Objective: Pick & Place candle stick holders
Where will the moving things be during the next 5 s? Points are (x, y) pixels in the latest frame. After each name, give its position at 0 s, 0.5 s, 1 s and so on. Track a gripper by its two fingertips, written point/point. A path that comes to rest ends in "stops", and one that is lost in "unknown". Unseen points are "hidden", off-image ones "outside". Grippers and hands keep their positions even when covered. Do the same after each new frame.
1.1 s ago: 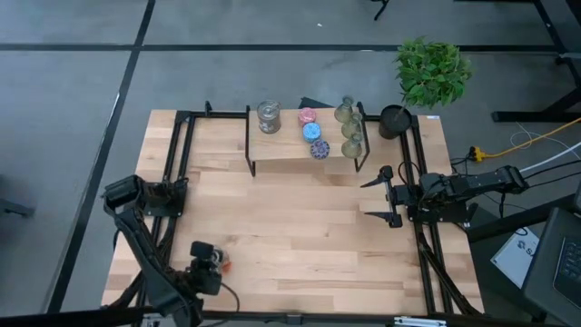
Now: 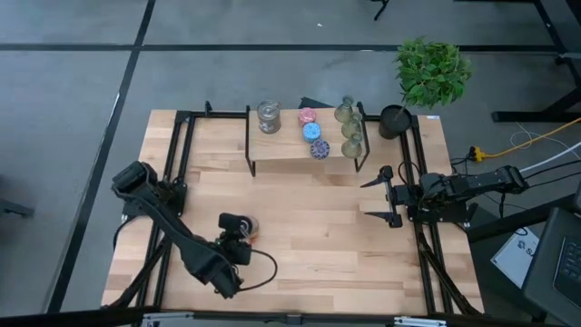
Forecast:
metal can with orange label: (247, 230) (257, 202) (266, 174) (272, 150) (271, 140) stops
robot's left gripper: (240, 238)/(240, 238) (248, 219)/(248, 219) (261, 185)/(261, 185) (269, 154)/(269, 154) (265, 142)/(265, 142) (269, 145)/(269, 145) (268, 142)/(268, 147) (265, 132)/(264, 140) (253, 143)/(253, 151) (249, 160)/(249, 168) (247, 176)/(246, 183)

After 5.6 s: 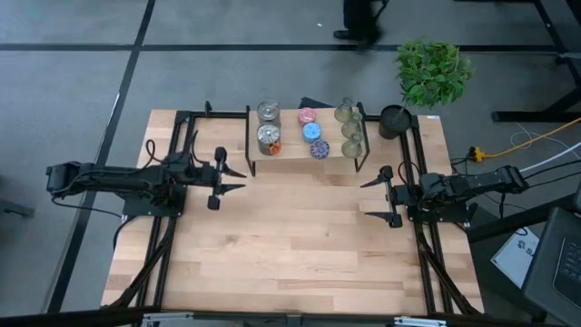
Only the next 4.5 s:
robot's left gripper: (247, 177)/(246, 185) (243, 182)/(243, 188) (236, 185)/(236, 187) stops

